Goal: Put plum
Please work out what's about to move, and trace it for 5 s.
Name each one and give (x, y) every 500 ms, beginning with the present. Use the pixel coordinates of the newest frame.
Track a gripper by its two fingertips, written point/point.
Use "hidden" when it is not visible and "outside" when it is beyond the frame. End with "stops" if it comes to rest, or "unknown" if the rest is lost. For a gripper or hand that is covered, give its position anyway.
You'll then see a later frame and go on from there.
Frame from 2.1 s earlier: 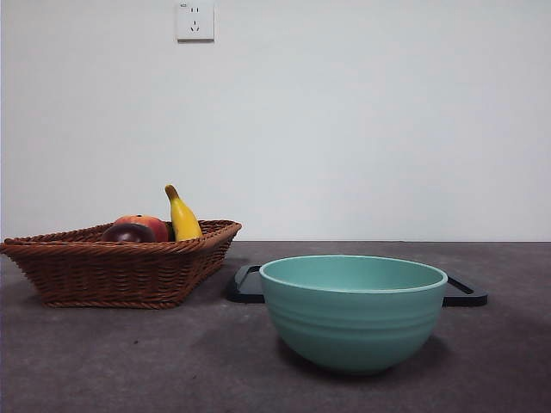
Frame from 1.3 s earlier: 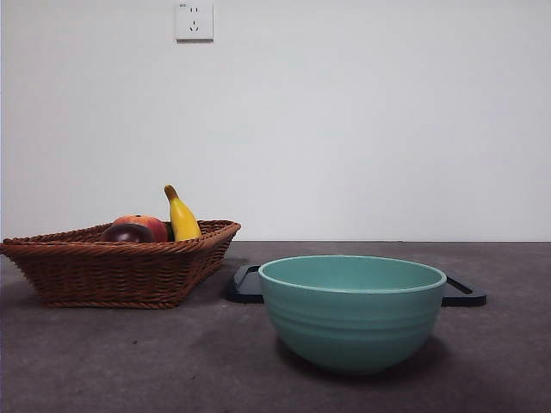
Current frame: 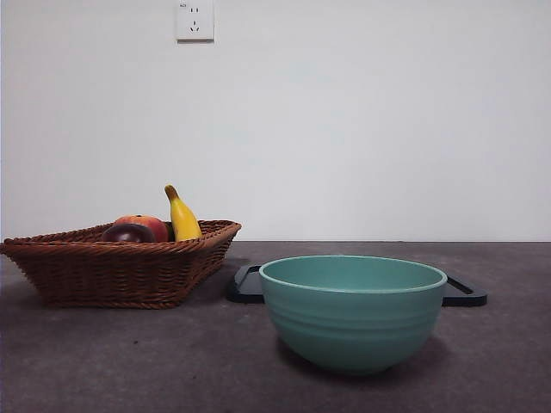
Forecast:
dark red plum: (127, 247) (127, 247) (127, 247) (127, 247) (127, 247) (125, 247) (142, 183) (222, 105) (319, 190) (347, 269) (347, 286)
left gripper: outside outside outside (85, 168)/(149, 150) (97, 243)/(161, 238) (99, 253)/(156, 250) (121, 187)/(169, 180) (193, 113)/(254, 94) (287, 194)/(357, 181) (317, 265)/(386, 271) (319, 278)/(389, 290)

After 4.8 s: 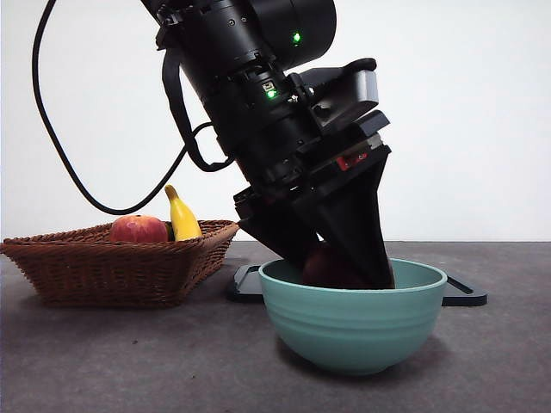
dark red plum: (348, 282) (345, 293) (343, 298) (343, 298) (343, 298) (343, 298) (343, 298) (343, 285) (342, 197) (339, 211) (338, 246)
teal bowl: (353, 313) (351, 313) (350, 314) (351, 314) (351, 314) (351, 314) (351, 314) (350, 301) (342, 209) (337, 220) (336, 255)
left gripper: (319, 277)/(387, 289) (319, 280)/(391, 290) (285, 173)/(347, 158) (190, 42)/(235, 16) (86, 45)/(120, 2) (66, 105)/(98, 5) stops
right gripper: outside outside outside outside (493, 16)/(535, 41) (469, 95)/(519, 146) (396, 246)/(446, 262) (396, 278)/(415, 278) (388, 191)/(400, 192) (378, 207)/(385, 207) (369, 243)/(386, 248)

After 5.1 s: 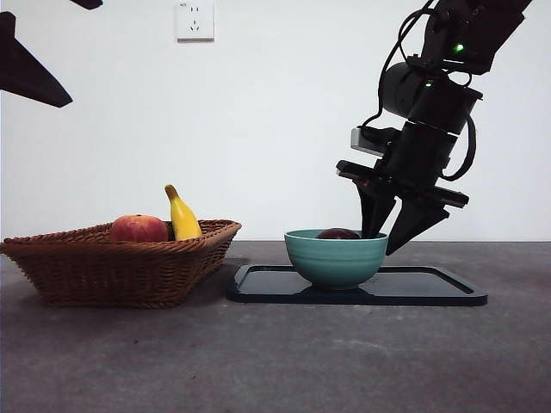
dark red plum: (337, 250) (337, 250) (337, 250) (337, 250) (337, 250) (337, 250) (337, 250) (337, 250) (337, 250) (334, 250) (319, 183)
left gripper: (68, 104)/(99, 5) (68, 104)/(99, 5) (68, 104)/(99, 5) (68, 104)/(99, 5) (117, 71)/(146, 0) (222, 49)/(260, 2) (290, 138)/(338, 110) (309, 219)/(359, 210) (317, 247)/(366, 244) (317, 247)/(359, 246) (301, 181)/(344, 174)
right gripper: (367, 247)/(387, 254) (387, 102)/(418, 114) (473, 44)/(504, 71) (519, 25)/(546, 58) (517, 22)/(543, 56) (517, 22)/(543, 56) (520, 24)/(545, 58) (534, 32)/(549, 68) stops

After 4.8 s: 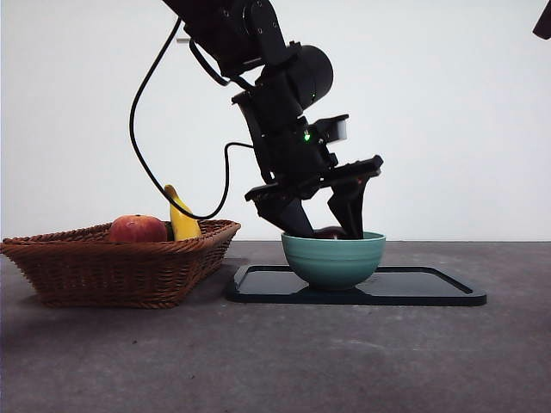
dark red plum: (333, 249) (299, 104) (158, 19) (137, 126) (127, 217) (127, 245) stops
left gripper: (318, 246)/(359, 244) (279, 102)/(324, 89) (134, 15)/(182, 4) (115, 118)/(163, 113) (109, 211)/(154, 210) (109, 248)/(155, 246) (102, 215)/(158, 212) (88, 112)/(129, 65) (68, 68)/(101, 0) (60, 68)/(91, 0) (61, 68)/(92, 0)
right gripper: (537, 34)/(549, 70) (535, 34)/(549, 69) (530, 30)/(549, 66) (528, 30)/(549, 65) (528, 29)/(549, 65) (528, 29)/(549, 65) (528, 29)/(549, 65) (528, 29)/(549, 65) (528, 29)/(549, 65) (463, 30)/(500, 64) (391, 115)/(433, 137)

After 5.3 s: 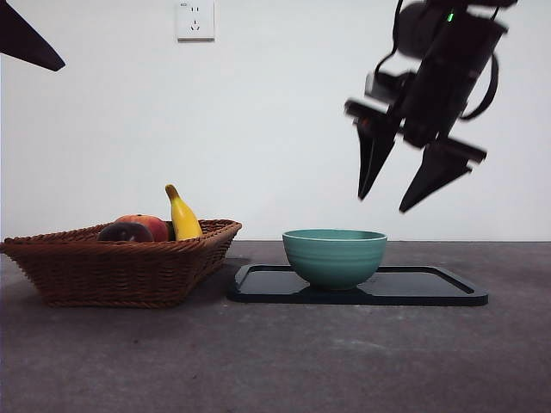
teal bowl: (333, 259) (335, 259) (343, 200) (357, 91) (364, 153) (364, 276) (362, 310) (357, 318) stops
right gripper: (361, 199)/(401, 211) (374, 239)/(387, 242) (385, 188)/(391, 190) (408, 78)/(417, 82) (418, 131)/(429, 135) (414, 249)/(425, 253) (402, 249)/(423, 255) (382, 200)/(420, 209) (411, 45)/(449, 74) (451, 2)/(487, 29) (461, 0)/(491, 22)

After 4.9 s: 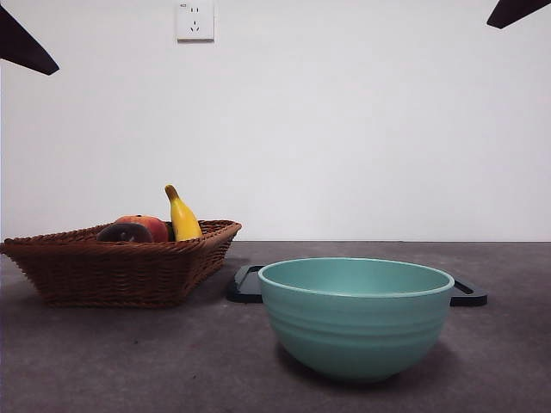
left gripper: (55, 71)/(87, 0) (70, 40)/(79, 28) (71, 38)/(77, 31) (71, 37)/(77, 30) (71, 36)/(77, 28) outside outside outside outside outside outside
right gripper: (456, 0)/(492, 26) (477, 1)/(484, 6) stops

